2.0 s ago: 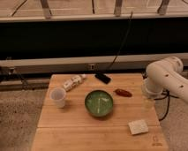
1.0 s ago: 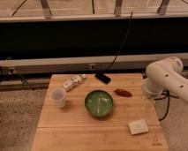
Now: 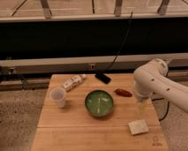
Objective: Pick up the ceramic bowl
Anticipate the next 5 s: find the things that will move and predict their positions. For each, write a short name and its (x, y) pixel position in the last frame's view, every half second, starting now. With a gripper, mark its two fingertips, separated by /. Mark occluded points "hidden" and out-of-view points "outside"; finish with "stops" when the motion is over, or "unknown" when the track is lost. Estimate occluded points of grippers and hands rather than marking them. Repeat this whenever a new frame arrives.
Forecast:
robot's right gripper: (139, 110)/(131, 89) (137, 111)/(126, 91) (132, 112)/(119, 93) (129, 113)/(114, 96) (127, 113)/(111, 98) (125, 113)/(109, 100) (123, 114)/(107, 101) (121, 114)/(106, 101) (121, 113)/(105, 101) stops

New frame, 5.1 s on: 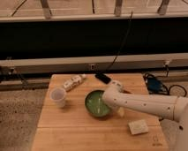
green ceramic bowl: (99, 103) (99, 103) (99, 103) (100, 102) (101, 101) (101, 100) (102, 99) (102, 98) (102, 96) stops
robot's right gripper: (120, 112)/(105, 101) (118, 111)/(106, 102) (117, 110)/(106, 103) (113, 107)/(110, 105) (112, 107)/(111, 106) (112, 107)/(111, 106) (113, 104)/(111, 103) (113, 102)/(111, 101) (113, 100)/(111, 99) (113, 98)/(111, 97) (112, 97)/(110, 96)

